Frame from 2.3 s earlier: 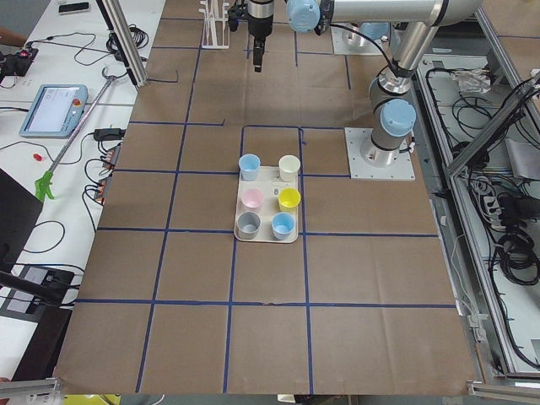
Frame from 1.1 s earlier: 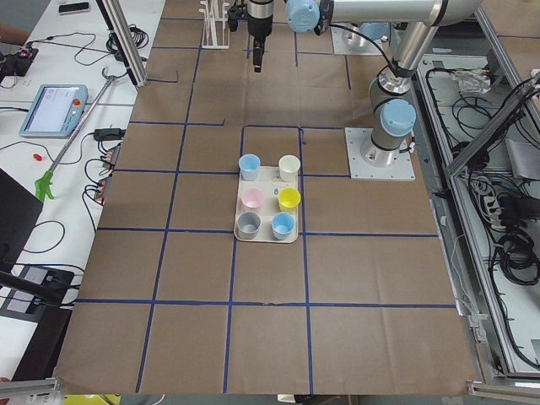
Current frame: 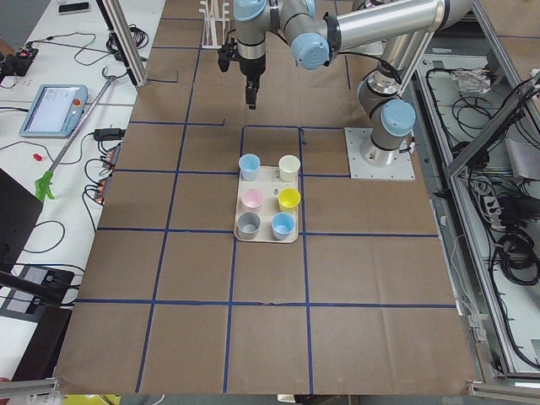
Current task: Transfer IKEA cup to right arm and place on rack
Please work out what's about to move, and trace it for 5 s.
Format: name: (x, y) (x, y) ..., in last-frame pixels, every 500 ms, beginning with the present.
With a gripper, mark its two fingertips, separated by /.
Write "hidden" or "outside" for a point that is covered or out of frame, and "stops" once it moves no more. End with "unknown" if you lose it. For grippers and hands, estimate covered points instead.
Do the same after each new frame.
light blue cup: (250, 167) (250, 167) (250, 167) (250, 167) (250, 167) (251, 169) (252, 170) (250, 160) (244, 135) (238, 111) (226, 90)
robot's left gripper: (253, 109)/(256, 90) (258, 127)/(259, 107) (258, 145)/(259, 125) (256, 159)/(257, 140) (254, 166)/(255, 147) (252, 166)/(253, 150) (254, 163)/(254, 161) (251, 159)/(251, 158) (246, 132)/(246, 132) (241, 102)/(241, 101) (220, 90)/(221, 90)

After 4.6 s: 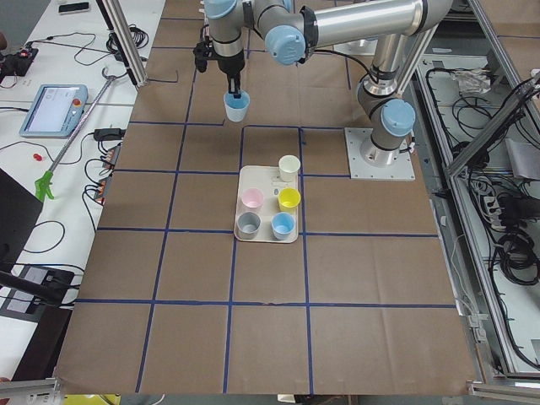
light blue cup: (237, 106) (224, 86) (211, 67) (213, 50) (219, 39) (222, 39) (225, 38) (229, 37) stops
robot's left gripper: (239, 98)/(239, 98) (218, 88)/(218, 88) (211, 64)/(211, 63) (220, 39)/(221, 39) (226, 33)/(226, 33) (230, 33)/(230, 32) (235, 30)/(235, 30) stops
robot's right gripper: outside outside outside outside/(251, 6) outside/(252, 13) (240, 1)/(250, 19) (228, 5)/(240, 22) (221, 11)/(234, 28) (220, 14)/(232, 31) (222, 22)/(235, 38) (224, 26)/(237, 41)

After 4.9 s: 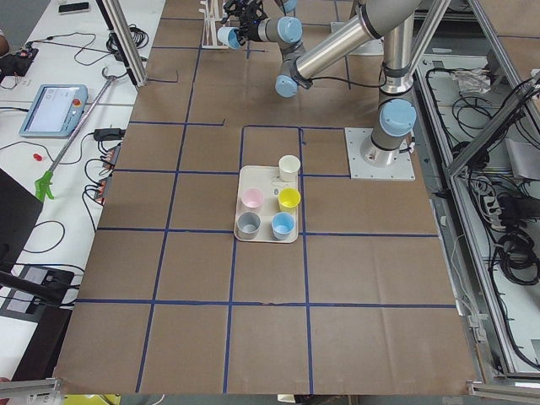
robot's left gripper: (236, 32)/(236, 31) (236, 32)/(236, 31) (236, 32)/(236, 31) (236, 32)/(236, 31) (235, 31)/(236, 31) (235, 31)/(235, 31) (235, 31)/(235, 31) (232, 34)/(238, 27) (226, 45)/(237, 27) (232, 55)/(240, 35) (246, 63)/(247, 41)
robot's right gripper: (224, 26)/(236, 41) (224, 27)/(237, 42) (224, 29)/(237, 44) (221, 31)/(235, 45) (220, 31)/(234, 46) (220, 33)/(232, 45) (221, 34)/(231, 44) (221, 33)/(231, 44) (220, 32)/(230, 43) (215, 25)/(225, 36) (207, 9)/(214, 20)

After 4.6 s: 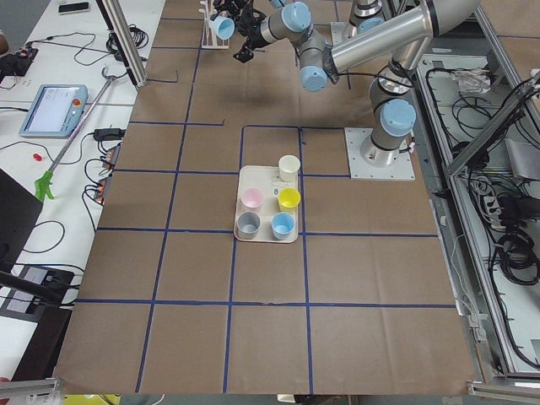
light blue cup: (222, 27) hidden hidden hidden hidden (200, 0) (199, 2) (199, 4) (198, 7) (200, 11) (202, 16)
robot's left gripper: (235, 57)/(241, 36) (248, 62)/(249, 40) (254, 59)/(253, 40) (259, 65)/(258, 47) (261, 70)/(261, 52) (264, 84)/(266, 68) (267, 110)/(269, 91) (279, 139)/(280, 119) (285, 151)/(286, 132) (288, 160)/(289, 142) (293, 166)/(292, 148)
robot's right gripper: (214, 23)/(223, 34) (205, 5)/(212, 14) outside outside outside outside outside outside (195, 3)/outside (196, 5)/outside outside

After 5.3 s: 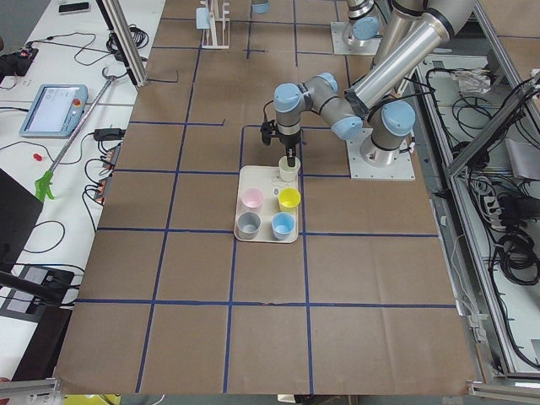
cream cup: (289, 168) (288, 169) (287, 170) (273, 147) (259, 125) (234, 101) (205, 76) (193, 57) (205, 49) (215, 41) (218, 40)
robot's left gripper: (292, 166)/(292, 151) (291, 162)/(291, 158) (288, 161)/(288, 160) (278, 146)/(278, 146) (263, 115)/(263, 115) (234, 92)/(235, 92) (204, 71)/(204, 70) (195, 48)/(195, 48) (211, 45)/(212, 45) (224, 36)/(224, 36) (228, 34)/(228, 34)
robot's right gripper: outside outside outside outside outside outside outside outside/(211, 7) (206, 1)/(219, 21) (210, 12)/(224, 30) (212, 13)/(225, 31)

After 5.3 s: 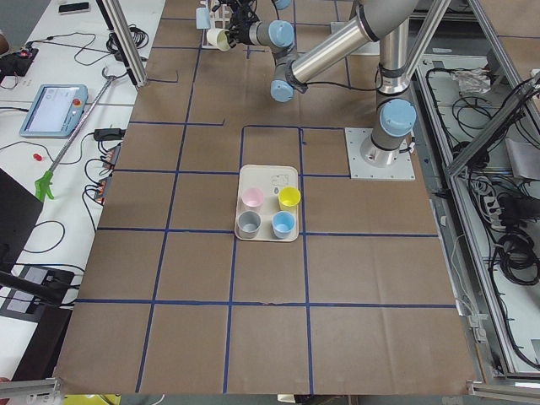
robot's left gripper: (227, 34)/(227, 33) (227, 32)/(227, 31) (227, 31)/(228, 30) (227, 31)/(228, 30) (227, 30)/(228, 30) (227, 31)/(227, 30) (227, 31)/(227, 30) (227, 31)/(227, 30) (227, 30)/(227, 30) (224, 32)/(230, 25) (226, 38)/(239, 22)
robot's right gripper: (214, 14)/(227, 31) (215, 20)/(227, 37) (213, 20)/(225, 36) (212, 22)/(225, 38) (212, 24)/(225, 40) (211, 26)/(224, 42) (209, 28)/(222, 44) stops

